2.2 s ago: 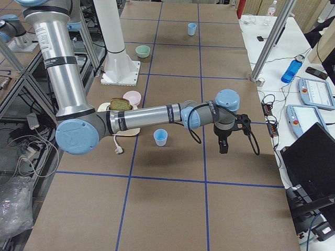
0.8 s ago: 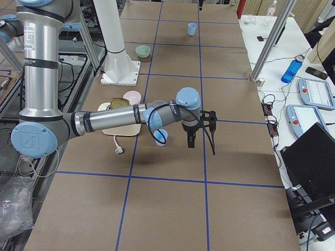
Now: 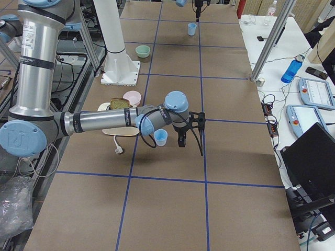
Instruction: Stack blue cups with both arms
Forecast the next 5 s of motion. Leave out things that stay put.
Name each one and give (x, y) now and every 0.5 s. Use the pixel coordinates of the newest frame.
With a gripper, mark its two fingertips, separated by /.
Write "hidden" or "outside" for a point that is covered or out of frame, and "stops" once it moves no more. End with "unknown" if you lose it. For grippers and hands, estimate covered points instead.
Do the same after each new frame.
light blue cup: (192, 29) (192, 29) (192, 29) (193, 29) (195, 28) (197, 26) (197, 30) (196, 34) (195, 36) (194, 37) (192, 43)
robot's left gripper: (199, 17)/(198, 22) (197, 20)/(195, 24) (195, 22)/(194, 26) (194, 25)/(194, 28) (194, 27)/(194, 27) (198, 24)/(198, 24) (199, 25)/(199, 26) (196, 32)/(196, 32) (195, 34)/(195, 34) (194, 35)/(194, 35) (193, 37)/(193, 38)
robot's right gripper: (185, 128)/(184, 144) (185, 128)/(184, 144) (185, 128)/(184, 144) (185, 127)/(184, 144) (184, 128)/(182, 145) (179, 130)/(178, 145) (171, 131)/(170, 145) (165, 133)/(164, 147) (163, 132)/(162, 146) (163, 134)/(161, 146) (163, 138)/(162, 141)

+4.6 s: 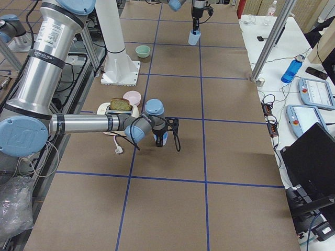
light blue cup: (161, 138) (164, 134) (168, 130) (185, 116) (200, 104) (201, 103) (202, 89) (201, 72) (195, 58) stops
light blue cup: (194, 38) (192, 45) (190, 52) (188, 65) (186, 71) stops
robot's left gripper: (194, 35)/(194, 35) (193, 38)/(193, 39) (190, 50)/(190, 50) (188, 64)/(188, 64) (186, 68)/(186, 68) (186, 67)/(187, 69) (189, 55)/(190, 60) (199, 27)/(199, 29) (200, 14)/(198, 17) (199, 11)/(197, 13) (199, 10)/(197, 13)
robot's right gripper: (163, 135)/(162, 145) (163, 139)/(162, 140) (169, 133)/(168, 133) (189, 118)/(189, 118) (200, 108)/(200, 108) (200, 107)/(200, 107) (205, 95)/(205, 95) (199, 73)/(199, 74) (193, 60)/(193, 61) stops

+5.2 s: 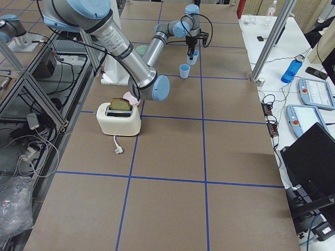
light blue cup: (193, 58) (191, 59) (190, 60) (188, 62) (187, 64) (186, 66) (185, 69) stops
robot's left gripper: (199, 10)/(197, 13) (199, 10)/(197, 13) (199, 10)/(197, 13) (199, 10)/(197, 13) (198, 10)/(197, 13) (198, 10)/(197, 13) (198, 10)/(197, 13) (199, 10)/(197, 13) (198, 7)/(195, 10) (199, 2)/(196, 5) outside/(197, 2)
robot's right gripper: (191, 61)/(191, 61) (189, 62)/(188, 62) (188, 63)/(188, 63) (187, 64)/(187, 64) (186, 63)/(186, 63) (186, 65)/(186, 65) (187, 61)/(185, 67) (193, 61)/(191, 70) (204, 79)/(205, 89) (204, 112)/(206, 125) (202, 135)/(206, 150)

